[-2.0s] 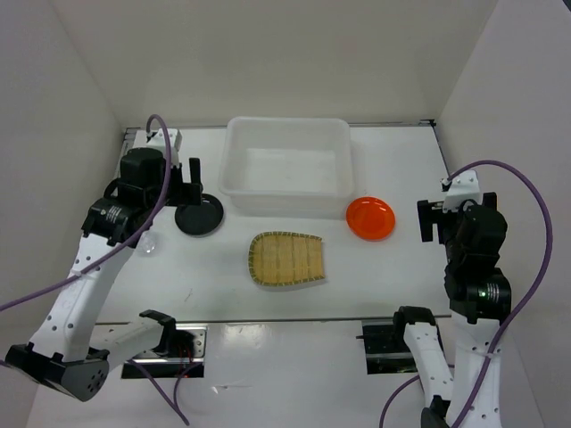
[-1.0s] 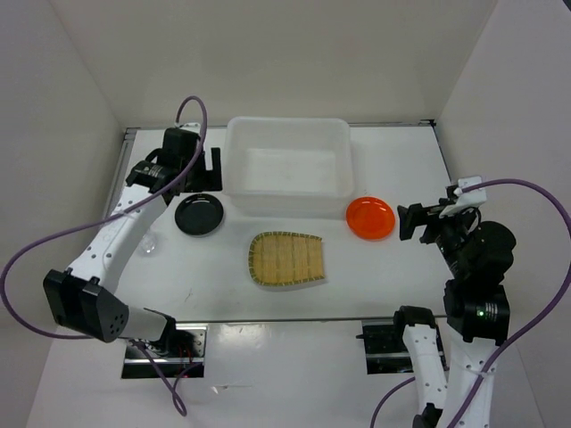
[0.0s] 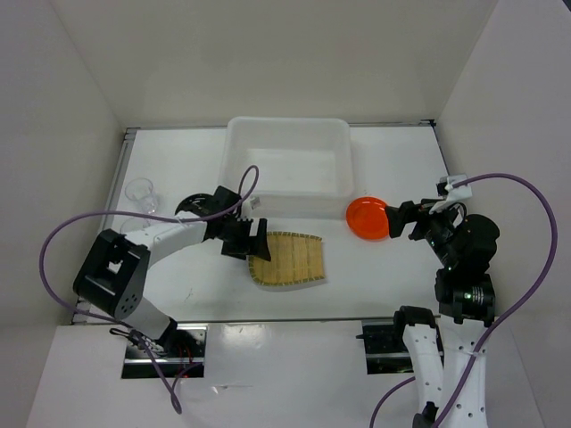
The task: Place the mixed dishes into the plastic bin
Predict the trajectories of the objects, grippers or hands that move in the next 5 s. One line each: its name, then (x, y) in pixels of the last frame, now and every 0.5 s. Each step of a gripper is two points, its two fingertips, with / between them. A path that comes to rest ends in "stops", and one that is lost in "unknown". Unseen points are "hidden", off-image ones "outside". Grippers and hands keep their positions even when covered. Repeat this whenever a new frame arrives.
woven bamboo tray: (285, 259) (288, 259) (298, 264) (300, 274) (318, 136) (283, 154) (297, 162) (304, 171) stops
robot's left gripper: (246, 257)/(270, 258) (256, 258)/(274, 259) (268, 265)/(270, 265) (273, 257)/(275, 257) (285, 118)/(287, 118) (253, 150)/(255, 149) (273, 155)/(274, 154) (279, 166)/(281, 166) (281, 167)/(282, 166) (273, 166)/(289, 158) (227, 86)/(254, 79)

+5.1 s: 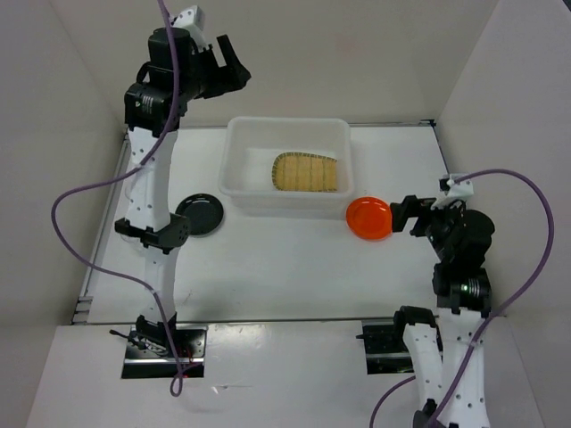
orange plate: (370, 218) (370, 218) (370, 218) (370, 218) (370, 218) (374, 218) (381, 218) (385, 218) (382, 219) (376, 220) (375, 223)
robot's left gripper: (222, 83)/(253, 75) (264, 145)/(296, 145) (196, 169)/(229, 164) (193, 192)/(225, 187) (192, 192)/(224, 189) (190, 197)/(224, 195) (193, 201)/(227, 201) stops
robot's right gripper: (393, 201)/(426, 199) (393, 185)/(422, 189) (400, 196)/(430, 202) (384, 211)/(407, 213) (394, 175)/(414, 173) (370, 211)/(384, 214) (384, 217)/(400, 221) (400, 204)/(415, 207) (398, 217)/(412, 222) (390, 221)/(395, 224) (390, 225)/(390, 225)

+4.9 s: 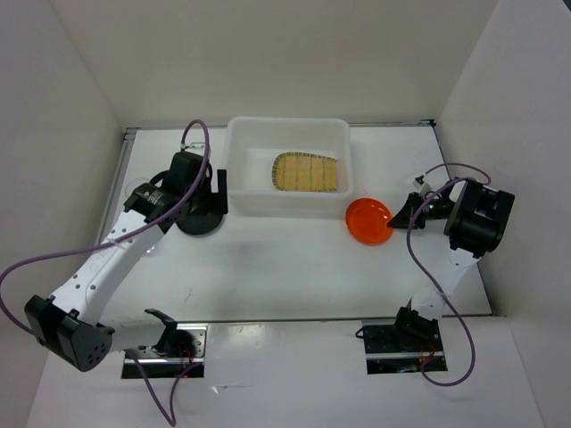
orange plate: (369, 221) (389, 230) (400, 188) (359, 153) (317, 143) (299, 160) (302, 166) (301, 172) stops
robot's left gripper: (191, 203)/(225, 203) (189, 206)/(223, 206) (186, 205)/(220, 205) (185, 205)/(219, 204) (186, 206)/(220, 205) (186, 208)/(220, 208) (186, 207)/(219, 207) (177, 200)/(210, 196) (185, 206)/(207, 191) (177, 198)/(199, 184) (169, 203)/(193, 190)
robot's right gripper: (388, 225)/(388, 225) (410, 235)/(410, 235) (428, 196)/(428, 196) (384, 147)/(384, 147) (340, 130)/(340, 130) (315, 148)/(315, 148) (316, 145)/(322, 142) (317, 127)/(336, 116) (340, 119)/(364, 104) (344, 132)/(367, 116) (350, 132)/(373, 116)

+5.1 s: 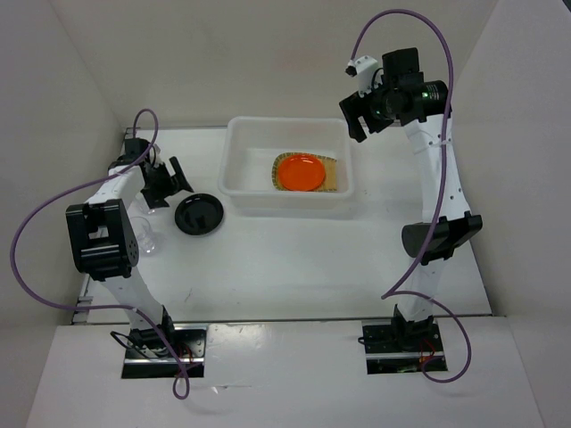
black plate: (199, 214) (199, 214) (199, 214) (205, 213) (213, 211) (214, 210) (205, 196) (200, 195) (224, 180) (287, 162) (315, 153)
robot's left gripper: (169, 204)/(192, 190) (170, 211)/(194, 199) (175, 217)/(197, 206) (181, 216)/(196, 208) (191, 213)/(193, 212) (191, 214)/(193, 213) (182, 197)/(182, 197) (169, 204)/(169, 204) (184, 159)/(184, 159) (263, 145)/(263, 145) (295, 144)/(295, 144)
robot's right gripper: (350, 133)/(374, 117) (351, 133)/(374, 117) (351, 132)/(375, 116) (351, 134)/(374, 117) (351, 135)/(374, 118) (350, 137)/(373, 120) (348, 136)/(370, 119) (351, 144)/(373, 127) (354, 158)/(374, 142) (357, 160)/(382, 141) (365, 157)/(392, 138)

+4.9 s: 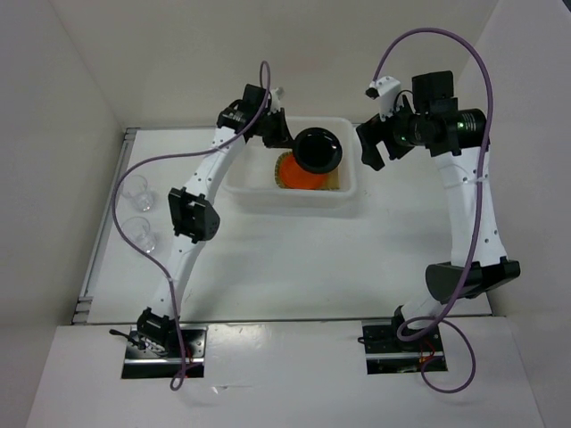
black plate: (317, 150) (303, 169) (302, 170) (302, 170) (302, 170) (302, 170) (302, 170) (302, 170) (302, 170) (300, 170) (295, 170)
clear plastic cup: (137, 193) (137, 193) (137, 193) (137, 193) (137, 193) (137, 193) (138, 192) (149, 181) (188, 136) (242, 140) (250, 160)
robot's left gripper: (295, 146)/(295, 146) (284, 167)/(284, 167) (276, 169)/(288, 166) (242, 122)/(271, 114) (127, 182)/(152, 163) (144, 181)/(169, 167) (147, 184)/(172, 172) (158, 178)/(158, 178) (209, 118)/(210, 118) (254, 143)/(254, 143) (261, 157)/(262, 157)
robot's right gripper: (363, 158)/(390, 138) (370, 158)/(397, 139) (369, 160)/(396, 141) (365, 161)/(391, 142) (360, 163)/(384, 143) (360, 166)/(384, 146) (361, 168)/(385, 149) (363, 169)/(387, 150) (362, 169)/(387, 150) (363, 175)/(386, 156) (366, 181)/(391, 162)

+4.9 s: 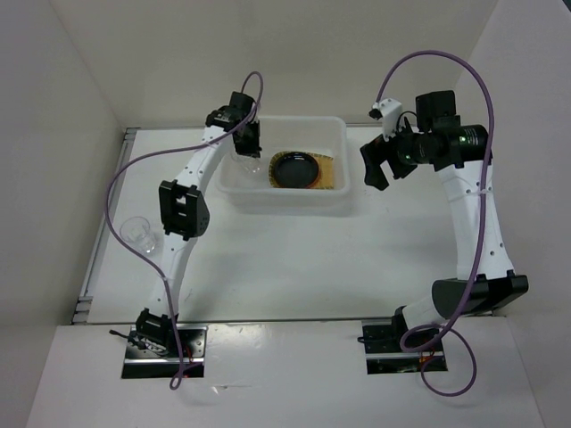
clear plastic cup: (247, 159) (256, 163) (256, 163) (256, 163) (256, 163) (256, 163) (256, 163) (256, 163) (260, 158) hidden (259, 156)
clear plastic cup: (138, 235) (138, 235) (138, 235) (138, 235) (138, 234) (141, 232) (142, 218) (213, 150) (245, 167) (245, 174) (246, 177)
robot's left gripper: (259, 156)/(259, 156) (254, 148)/(274, 148) (137, 128)/(164, 116) (158, 212)/(185, 204) (146, 221)/(174, 212) (148, 235)/(169, 227) (154, 211)/(156, 210) (231, 129)/(233, 129) (256, 171)/(258, 171) (258, 182)/(260, 183) (244, 154)/(271, 161)
robot's right gripper: (366, 179)/(391, 160) (367, 182)/(391, 163) (366, 182)/(391, 163) (365, 187)/(389, 169) (366, 197)/(390, 179) (368, 197)/(392, 179) (368, 197)/(392, 179) (383, 181)/(383, 181) (395, 182)/(395, 182) (394, 184)/(397, 182) (382, 190)/(411, 176)

